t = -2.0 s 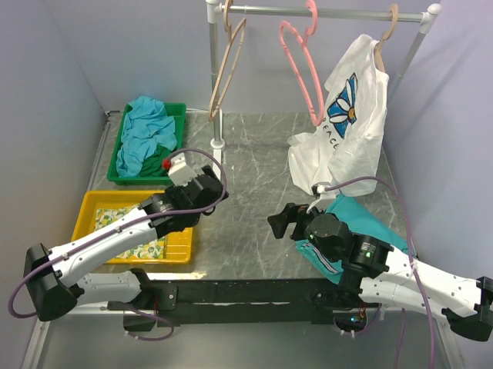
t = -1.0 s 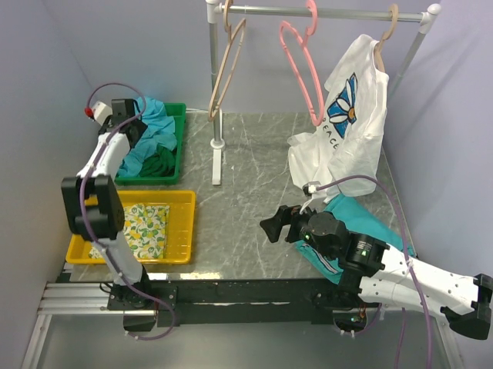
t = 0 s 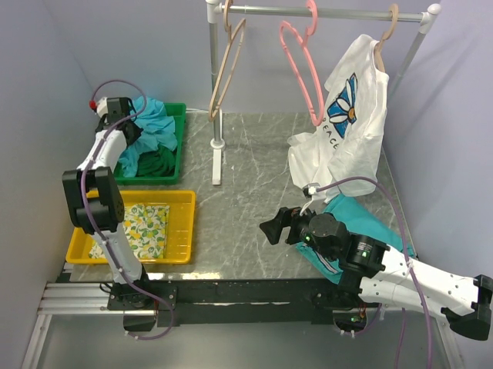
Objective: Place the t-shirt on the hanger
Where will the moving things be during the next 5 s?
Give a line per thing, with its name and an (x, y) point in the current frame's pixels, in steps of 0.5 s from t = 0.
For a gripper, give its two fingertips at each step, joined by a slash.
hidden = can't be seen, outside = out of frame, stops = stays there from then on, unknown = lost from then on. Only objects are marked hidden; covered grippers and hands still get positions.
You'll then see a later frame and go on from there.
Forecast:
turquoise t-shirt: (149, 132) (139, 112) (127, 109) (144, 134) (195, 167) (229, 174) (233, 201) (236, 219) (239, 220) stops
robot's left gripper: (135, 137)/(135, 137) (121, 96)/(121, 96) (108, 69)/(108, 69) (122, 81)/(122, 81) (189, 116)/(189, 116) (223, 126)/(223, 126) (200, 221)/(213, 219) (214, 209)/(219, 209) (221, 226)/(231, 226) (224, 227)/(230, 227) (224, 221)/(224, 221)
robot's right gripper: (261, 224)/(283, 219) (260, 225)/(282, 220) (257, 222)/(280, 215) (260, 206)/(282, 200) (261, 206)/(282, 201) (265, 205)/(286, 200) (264, 231)/(285, 228) (250, 243)/(263, 241) (246, 242)/(256, 241) (246, 243)/(254, 242) (251, 241)/(255, 240)

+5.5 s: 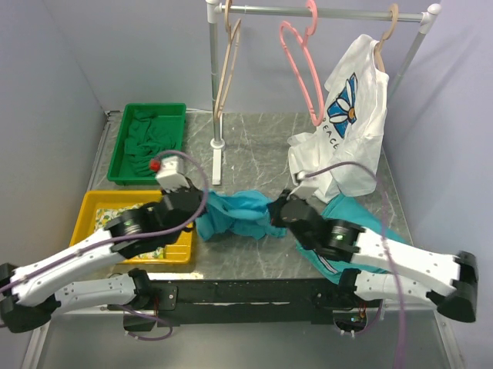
turquoise t-shirt: (240, 215) (242, 217) (244, 219) (246, 221) stops
pink hanger: (303, 65) (303, 65) (303, 65) (303, 65) (303, 65) (303, 65) (303, 65) (304, 64) (309, 61) (318, 59) (303, 90)
robot's left gripper: (205, 193)/(205, 193) (192, 116)/(192, 116) (193, 129)/(193, 129) (222, 223)/(222, 223) (221, 211)/(233, 209) (220, 207)/(234, 206) (229, 203)/(242, 203) (228, 202)/(242, 203) (228, 203)/(242, 203) (227, 204)/(242, 205) (218, 209)/(235, 208)
robot's right gripper: (269, 205)/(269, 205) (322, 126)/(322, 126) (298, 131)/(298, 131) (283, 224)/(283, 224) (271, 214)/(287, 212) (300, 121)/(321, 122) (311, 95)/(331, 96) (304, 92)/(320, 92) (316, 95)/(316, 95) (323, 95)/(323, 95) (314, 122)/(314, 122)

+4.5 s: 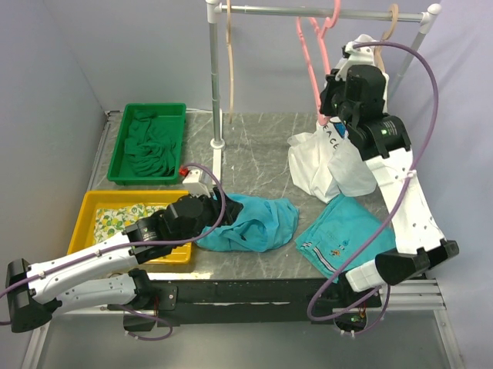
turquoise t-shirt: (249, 223) (249, 223) (248, 223) (243, 222) (242, 221) (240, 220) (237, 219) (234, 218) (228, 212) (232, 215) (230, 217)
pink hanger: (318, 59) (303, 90) (284, 143) (288, 186) (288, 206) (281, 221) (277, 228) (273, 223) (259, 211) (250, 211) (240, 210)
robot's left gripper: (227, 204)/(242, 205) (218, 209)/(235, 208) (206, 237)/(222, 235) (214, 231)/(224, 230) (209, 209)/(210, 208) (210, 205)/(210, 205) (208, 201)/(208, 201) (218, 187)/(218, 187) (208, 166)/(208, 166) (230, 189)/(230, 189) (208, 180)/(218, 185)
robot's right gripper: (323, 95)/(323, 95) (314, 122)/(314, 122) (296, 182)/(297, 182) (310, 216)/(310, 216) (313, 238)/(313, 238) (308, 252)/(308, 252) (308, 253)/(308, 253) (304, 250)/(305, 249) (289, 238)/(289, 238) (280, 238)/(280, 237) (268, 236)/(268, 236)

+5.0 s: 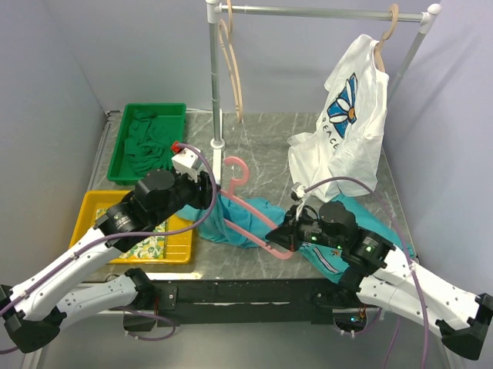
turquoise t-shirt: (230, 217) (229, 217) (227, 217) (222, 218) (219, 219) (219, 219) (220, 219) (220, 220) (222, 223) (224, 222) (226, 221)
pink hanger: (239, 210) (230, 212) (229, 212) (225, 210) (221, 202) (220, 198) (220, 197) (220, 196) (226, 195) (217, 196) (211, 195)
robot's left gripper: (207, 180)/(220, 186) (213, 182)/(230, 193) (229, 188)/(230, 189) (221, 186)/(223, 187) (211, 180)/(214, 180) (212, 175)/(214, 176) (210, 174)/(213, 174) (206, 173)/(209, 173) (217, 177)/(219, 178) (203, 178)/(205, 179) (196, 180)/(199, 180)
robot's right gripper: (266, 235)/(266, 235) (258, 236)/(258, 236) (257, 236)/(258, 236) (268, 212)/(283, 208) (267, 229)/(276, 227) (235, 247)/(247, 244) (230, 238)/(239, 238) (248, 229)/(248, 229) (260, 219)/(260, 219) (264, 219)/(264, 219) (269, 214)/(269, 214)

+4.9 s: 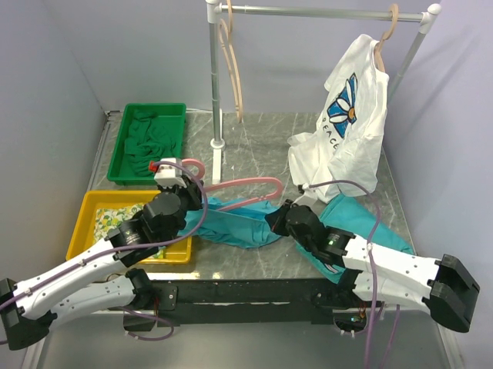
turquoise t-shirt: (226, 221) (228, 216) (231, 211) (229, 203) (227, 199) (228, 198) (227, 205) (228, 216) (230, 218) (231, 214) (244, 205)
pink hanger: (211, 196) (210, 188) (210, 180) (207, 174) (203, 174) (201, 178) (203, 185) (210, 191) (213, 192) (217, 188) (238, 175)
robot's left gripper: (197, 181)/(199, 180) (195, 178)/(198, 178) (196, 169)/(199, 169) (185, 160)/(188, 160) (193, 155)/(196, 155) (199, 161)/(201, 162) (197, 171)/(200, 172) (203, 180)/(206, 181) (203, 177)/(205, 178) (208, 172)/(211, 173) (171, 164)/(193, 166)
robot's right gripper: (268, 216)/(268, 216) (279, 196)/(279, 196) (289, 187)/(289, 187) (303, 169)/(303, 169) (259, 147)/(259, 147) (253, 140)/(253, 140) (226, 149)/(226, 149) (243, 182)/(258, 170) (257, 206)/(270, 192) (254, 209)/(254, 209) (271, 206)/(272, 205)

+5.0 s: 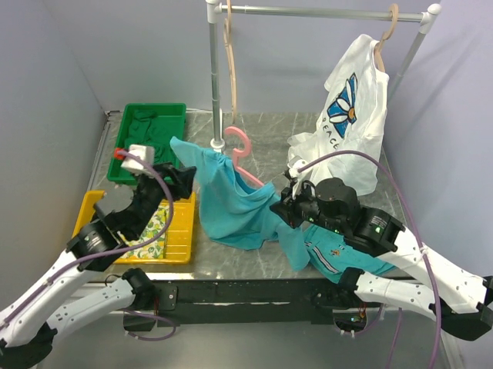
turquoise t-shirt: (243, 205) (246, 208) (248, 207) (248, 203) (265, 197) (270, 199) (270, 200) (270, 200) (269, 200) (270, 199) (288, 188)
pink hanger: (237, 175) (241, 176) (243, 175) (247, 172) (264, 161) (267, 161) (267, 161) (267, 162) (267, 163) (273, 163) (301, 154)
robot's left gripper: (174, 163)/(196, 167) (199, 169)/(213, 170) (209, 164)/(215, 164) (191, 152)/(191, 152) (175, 144)/(193, 136) (187, 136)/(201, 134) (198, 139)/(198, 139) (191, 140)/(200, 140) (203, 139)/(205, 141) (187, 135)/(187, 135) (189, 145)/(193, 144)
robot's right gripper: (271, 206)/(272, 205) (274, 207)/(275, 207) (276, 206)/(277, 206) (283, 209)/(284, 208) (302, 201)/(303, 200) (306, 206)/(307, 206) (305, 206)/(306, 206) (305, 206)/(306, 206) (304, 207)/(305, 206) (311, 210)/(311, 209) (333, 205)/(334, 204)

